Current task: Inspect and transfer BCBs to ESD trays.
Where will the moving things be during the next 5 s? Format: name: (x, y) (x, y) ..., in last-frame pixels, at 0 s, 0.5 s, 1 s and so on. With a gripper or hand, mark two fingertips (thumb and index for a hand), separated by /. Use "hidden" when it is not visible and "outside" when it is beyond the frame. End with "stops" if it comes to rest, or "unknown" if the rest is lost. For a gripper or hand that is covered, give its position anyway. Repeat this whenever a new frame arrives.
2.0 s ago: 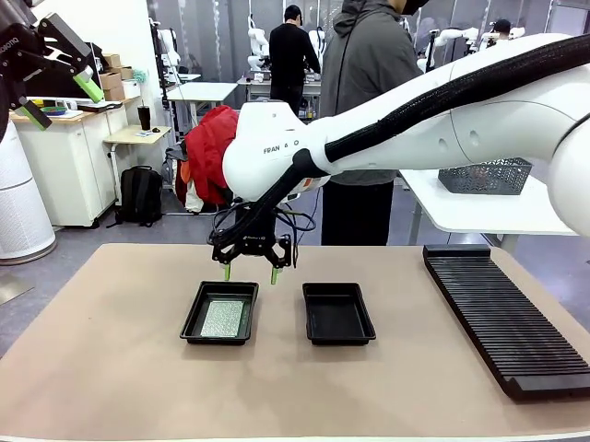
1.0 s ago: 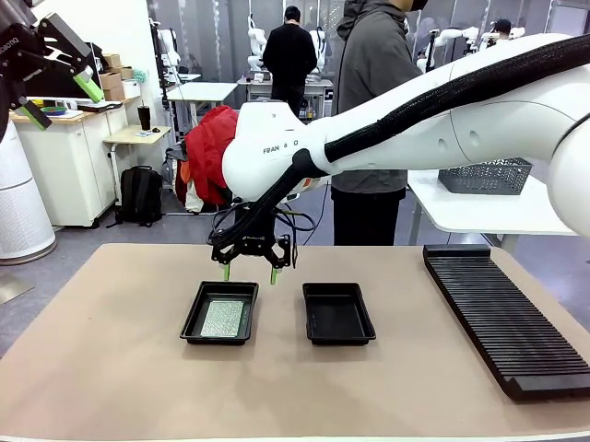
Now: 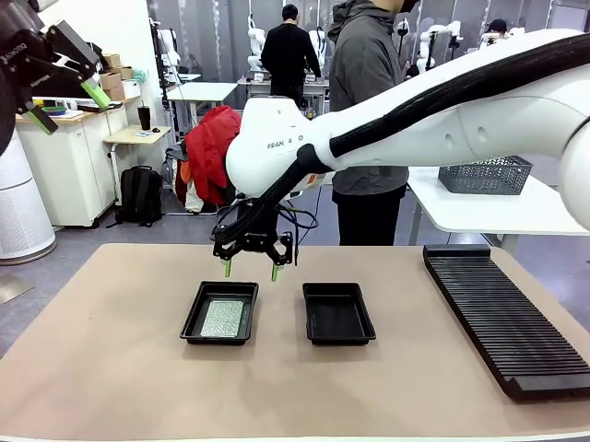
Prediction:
robot's left gripper: (111, 111)/(63, 134) (148, 157)/(100, 174) (182, 208)/(137, 220) (198, 243)/(155, 250) (201, 260)/(160, 263) (207, 277)/(168, 277) (215, 292)/(177, 291) (215, 305)/(178, 303) (212, 311)/(177, 310) (208, 311)/(180, 310) (205, 312)/(184, 311)
robot's right gripper: (271, 277)/(229, 271) (283, 274)/(241, 259) (294, 273)/(255, 251) (303, 274)/(268, 246) (307, 270)/(274, 240) stops

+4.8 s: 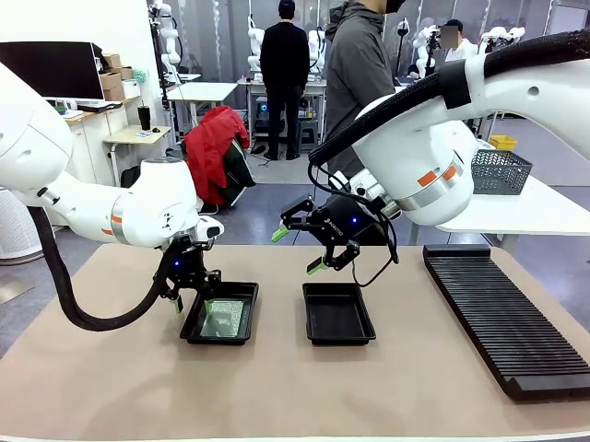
black plastic tray: (219, 313) (219, 313) (218, 313) (216, 313) (216, 310) (213, 302) (210, 302) (210, 302) (184, 293) (137, 294) (107, 306)
green circuit board: (223, 319) (223, 319) (221, 319) (219, 319) (219, 315) (215, 308) (213, 308) (214, 308) (189, 299) (145, 301) (115, 312)
green circuit board: hidden hidden hidden hidden hidden (462, 197) (483, 256) (482, 273) stops
hand on the left: outside outside outside outside outside (337, 191)/(332, 201) (333, 196)/(326, 204) (332, 197)/(325, 205) (326, 200)/(321, 208) (316, 201)/(312, 211) (320, 200)/(315, 209)
hand on the right: outside outside outside outside outside (471, 186)/(478, 192) (483, 239)/(490, 247) (482, 259)/(489, 267) (475, 222)/(483, 230) outside outside
robot's left gripper: (206, 311)/(182, 310) (202, 312)/(186, 311) (197, 312)/(189, 312) (195, 312)/(194, 312) (197, 307)/(195, 307) (192, 298)/(191, 298) (189, 299)/(188, 300) (190, 300)/(189, 300) (159, 290)/(158, 291) (112, 294)/(111, 295) (85, 307)/(84, 307)

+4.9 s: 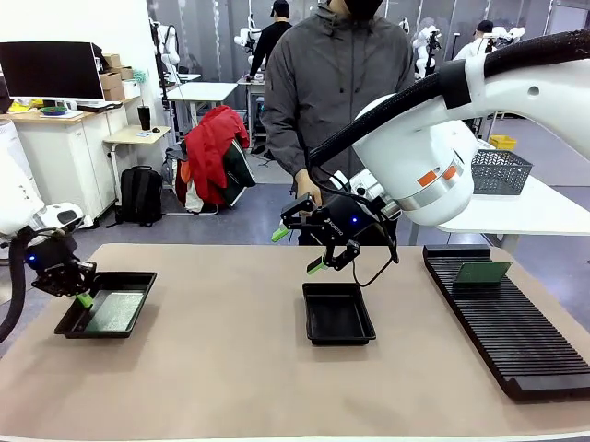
hand on the left: (320, 200)/(315, 209) outside outside (481, 152)/(485, 161) outside (490, 146)/(491, 155) outside outside outside outside outside
robot's left gripper: (87, 305)/(86, 305) (86, 313)/(85, 313) (90, 315)/(89, 315) (99, 312)/(80, 316) (100, 302)/(71, 308) (87, 285)/(47, 289) (71, 264)/(25, 266) (64, 251)/(16, 252) stops

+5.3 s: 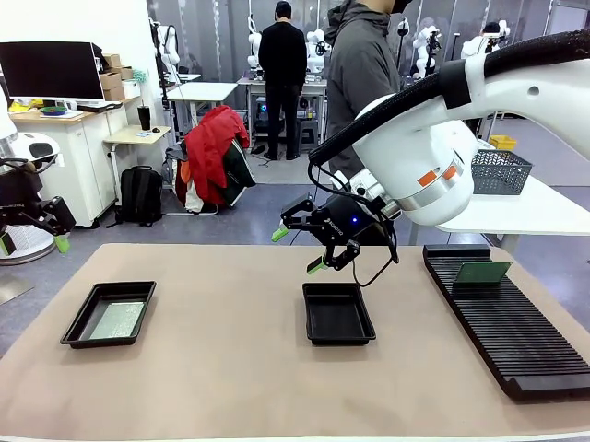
robot's right gripper: (306, 270)/(274, 239) (312, 266)/(279, 237) (397, 246)/(365, 232) (509, 187)/(502, 190) (564, 138)/outside (588, 123)/outside (588, 121)/outside (588, 122)/outside (587, 122)/outside (551, 151)/outside (523, 190)/(555, 217)

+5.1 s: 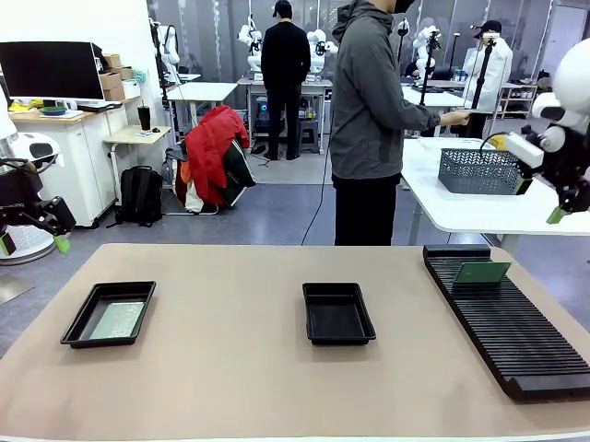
green circuit board: (482, 273) (482, 273) (482, 273) (482, 273) (482, 273) (482, 273) (482, 273) (482, 272) (481, 271) (481, 268) (498, 243)
green circuit board: (464, 110) (453, 102) (460, 128) hidden hidden hidden hidden hidden hidden hidden hidden
hand on the left: (466, 112)/(469, 117) (448, 103)/(454, 115) (421, 121)/(429, 134) (380, 196)/(379, 208) (369, 208)/(366, 219) (371, 208)/(368, 217) (371, 206)/(368, 215) (371, 209)/(368, 218) (379, 213)/(376, 222) (383, 218)/(380, 227) (386, 215)/(383, 224)
hand on the right: outside (446, 96)/(451, 101) (459, 122)/(455, 130) (452, 145)/(456, 150) (448, 136)/(448, 143) outside outside outside outside outside outside
robot's right gripper: (519, 198)/(549, 224) (498, 225)/(524, 251) (477, 246)/(499, 271) (475, 255)/(495, 279) (474, 259)/(492, 282) (474, 264)/(486, 280) (477, 268)/(485, 278) (481, 272)/(484, 276) (483, 274)/(484, 275) (484, 271)/(484, 272) (498, 246)/(498, 247)

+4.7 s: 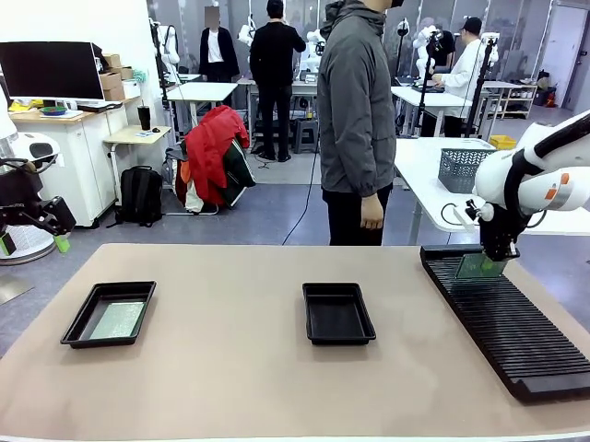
green circuit board: (482, 265) (509, 228) (537, 186) (557, 148) (566, 130) (564, 130) (552, 137) (497, 168) (442, 199) (390, 231) (359, 262)
hand on the left: (383, 219)/(379, 228) (389, 212)/(385, 221) (392, 206)/(389, 215) (389, 204)/(386, 213) (388, 203)/(384, 213) (390, 203)/(386, 212) (391, 203)/(388, 212) (389, 204)/(385, 214) stops
robot's right gripper: (486, 264)/(486, 265) (511, 233)/(511, 233) (540, 186)/(541, 186) (567, 142)/(568, 142) (573, 133)/(573, 134) (572, 134)/(573, 134) (565, 136)/(565, 137) (497, 156)/(497, 156) (434, 198)/(433, 198) (384, 237)/(383, 237) (355, 266)/(354, 266)

